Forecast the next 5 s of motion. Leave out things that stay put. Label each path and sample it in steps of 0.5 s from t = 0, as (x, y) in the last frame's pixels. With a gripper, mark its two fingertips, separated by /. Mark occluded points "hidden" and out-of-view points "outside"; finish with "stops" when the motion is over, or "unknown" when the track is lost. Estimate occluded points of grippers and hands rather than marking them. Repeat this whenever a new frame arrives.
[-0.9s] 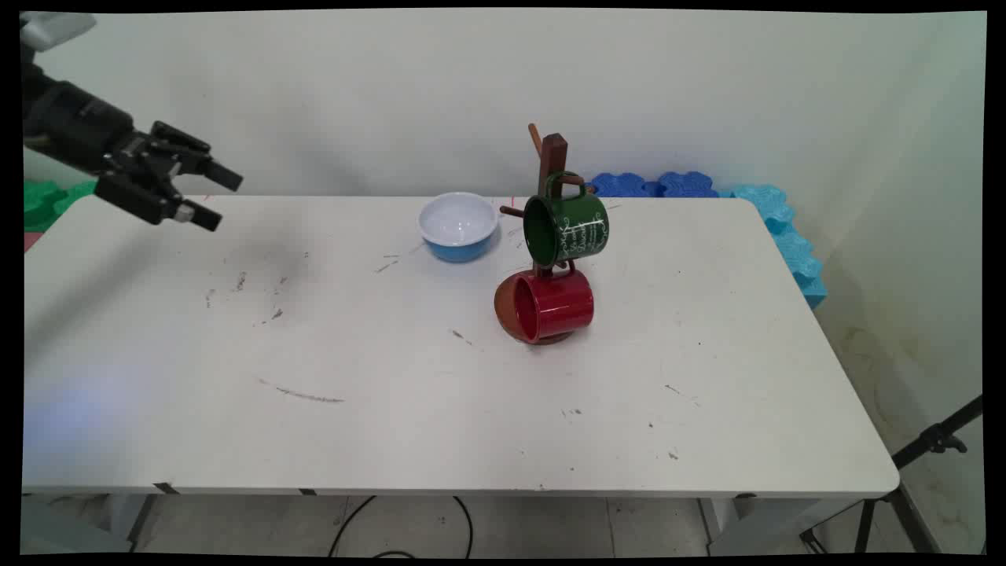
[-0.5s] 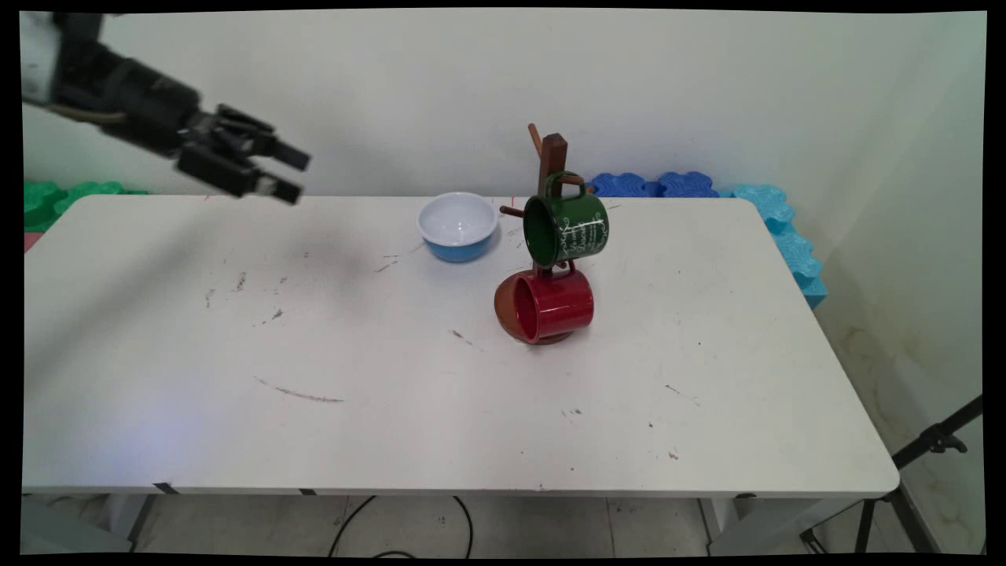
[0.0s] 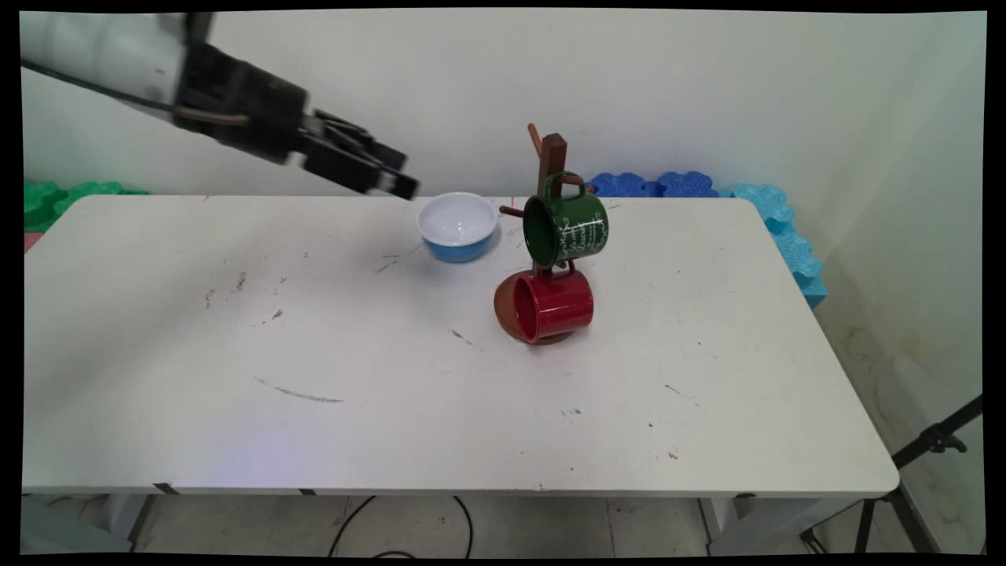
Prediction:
green mug with white print: (566, 225) (566, 225) (566, 225) (566, 225) (566, 225) (566, 225) (569, 222) (575, 221) (582, 219) (564, 230) (516, 254)
black robot gripper: (415, 190)/(404, 162) (483, 214)/(460, 184) (520, 235)/(491, 205) (554, 247)/(518, 217) (579, 243)/(540, 216) (592, 245)/(553, 218) (588, 241)/(575, 230) (594, 240)/(585, 231) (601, 239)/(592, 230) (579, 252)/(571, 242) (521, 280)/(517, 268)

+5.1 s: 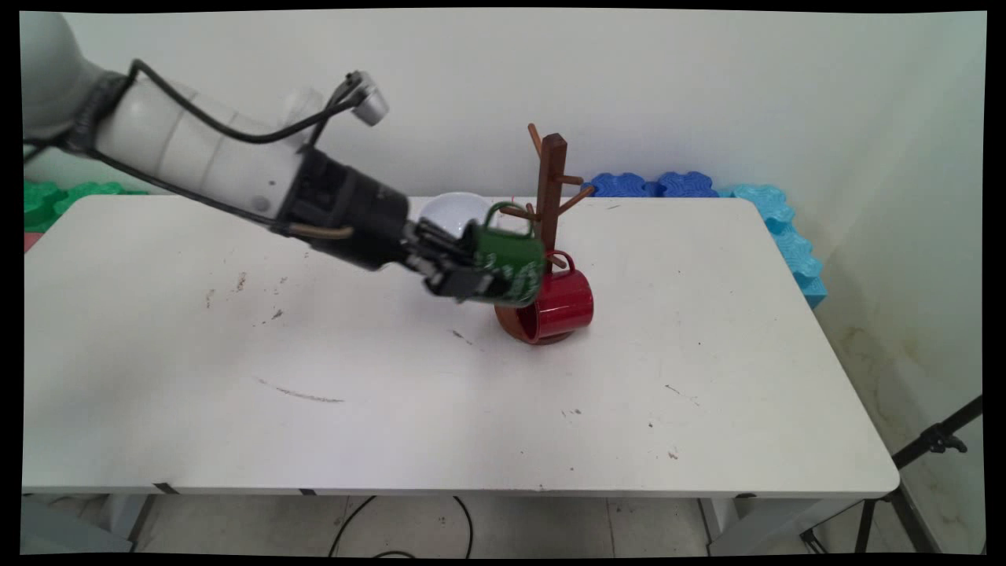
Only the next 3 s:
green mug with white print: (503, 261) (431, 285) (388, 289) (375, 283) (385, 273) (400, 271) (412, 277)
black robot gripper: (506, 288)/(503, 275) (428, 312)/(428, 299) (382, 314)/(387, 303) (367, 306)/(373, 295) (378, 295)/(384, 286) (392, 291)/(397, 281) (402, 297)/(407, 274)

